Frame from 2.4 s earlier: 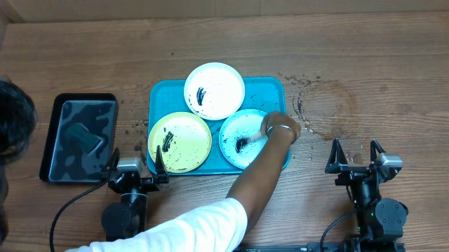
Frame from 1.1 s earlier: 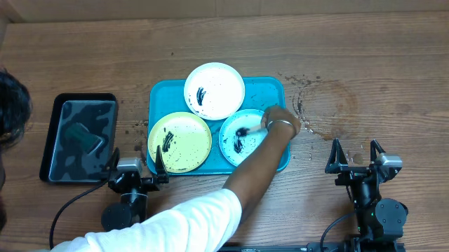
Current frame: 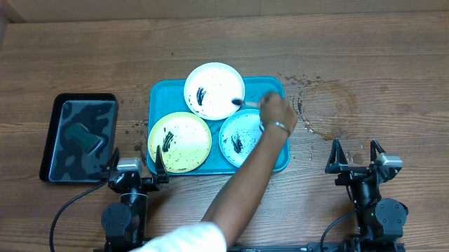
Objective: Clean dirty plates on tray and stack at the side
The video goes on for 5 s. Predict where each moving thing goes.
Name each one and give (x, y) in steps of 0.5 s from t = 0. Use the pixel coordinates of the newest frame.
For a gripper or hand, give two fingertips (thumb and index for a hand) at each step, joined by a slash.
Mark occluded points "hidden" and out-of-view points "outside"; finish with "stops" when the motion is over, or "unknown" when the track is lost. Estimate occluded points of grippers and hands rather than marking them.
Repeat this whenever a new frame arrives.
human hand: (260, 106)/(263, 99) (70, 143)/(95, 132) outside outside outside outside outside outside outside outside outside

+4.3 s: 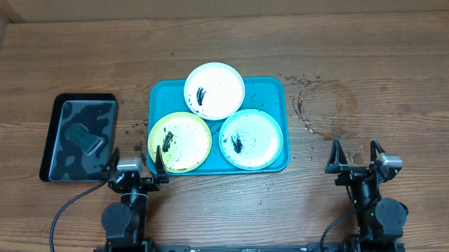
robot's left gripper: (119, 149)/(157, 147) (119, 149)/(157, 147) (119, 149)/(157, 147) (145, 146)/(179, 152) (139, 137)/(177, 149) (76, 112)/(122, 102) (62, 114)/(101, 92) (59, 134)/(83, 104) (62, 148)/(82, 118) (77, 161)/(95, 134) (86, 153)/(92, 145)

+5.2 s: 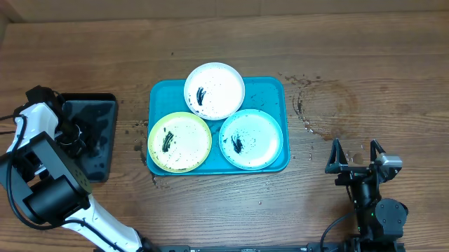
green sponge: (85, 139) (83, 141) (81, 142) (82, 144) (83, 145) (84, 144) (85, 143) (80, 141) (71, 135) (75, 132) (76, 122)
robot's left gripper: (89, 149)/(89, 149) (73, 155)/(91, 129) (65, 143)/(80, 123) (74, 142)/(79, 135) (83, 159)/(97, 140) (79, 154)/(95, 134) (78, 146)/(88, 134) (79, 144)/(80, 143) (67, 134)/(68, 133) (70, 127)/(70, 127) (74, 120)/(74, 120)

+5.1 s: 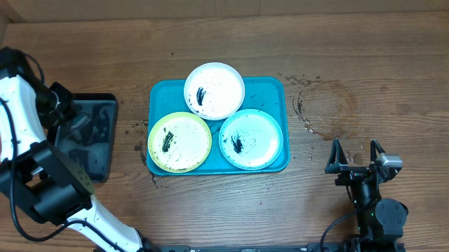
green sponge: (76, 119) (90, 123) (95, 125) (96, 123) (90, 123) (80, 127) (71, 122) (71, 118) (76, 116) (80, 115) (81, 115)
robot's left gripper: (74, 116)/(74, 116) (98, 116)/(98, 115) (94, 121)/(94, 121) (98, 119)/(98, 119) (96, 122)/(96, 122) (79, 136)/(79, 136) (73, 133)/(73, 133) (67, 110)/(67, 110) (72, 112)/(72, 112) (79, 109)/(80, 109) (83, 108)/(83, 108)
robot's right gripper: (335, 141)/(372, 142) (335, 141)/(372, 142) (335, 141)/(372, 142) (335, 141)/(372, 142) (329, 139)/(367, 131) (319, 126)/(356, 109) (277, 77)/(285, 75) (220, 110)/(232, 109) (204, 110)/(219, 108) (207, 127)/(219, 126) (202, 132)/(214, 131)

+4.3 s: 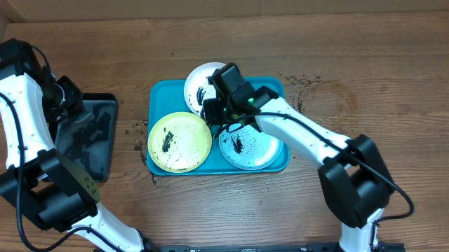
green sponge: (79, 115) (80, 115) (81, 116) (83, 116) (102, 116) (156, 122) (177, 137) (173, 138) (165, 136) (178, 144) (160, 144)
robot's left gripper: (79, 109)/(79, 109) (81, 109)/(81, 109) (83, 109)/(83, 109) (82, 110)/(82, 110) (97, 111)/(97, 111) (166, 118)/(166, 118) (188, 136)/(188, 135) (172, 138)/(173, 138) (164, 120)/(164, 120) (182, 141)/(182, 141) (152, 142)/(153, 142)
robot's right gripper: (203, 117)/(215, 116) (206, 129)/(217, 128) (203, 135)/(213, 134) (210, 135)/(210, 135) (209, 134)/(209, 134) (211, 130)/(211, 130) (210, 134)/(211, 133) stops

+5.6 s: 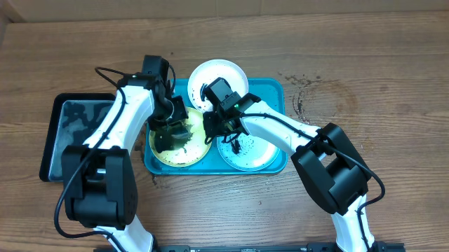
green sponge: (176, 130) (184, 138) (163, 140) (111, 126) (79, 122) (87, 135) stops
yellow plate: (180, 137) (181, 137) (180, 138) (176, 128) (176, 120) (181, 117) (182, 112) (184, 106) (185, 101) (187, 100) (181, 101)
robot's left gripper: (180, 123)/(180, 123) (186, 132)/(186, 132) (148, 137)/(148, 137) (96, 96)/(96, 96) (73, 122)/(73, 122) (75, 139)/(88, 124) (69, 138)/(90, 113) stops
robot's right gripper: (212, 132)/(212, 132) (213, 132)/(213, 132) (211, 134)/(211, 134) (209, 123)/(209, 123) (210, 111)/(210, 111) (214, 108)/(214, 108) (216, 98)/(216, 98) (190, 89)/(190, 89) (194, 86)/(194, 86) (193, 85)/(193, 85) (187, 84)/(187, 84)

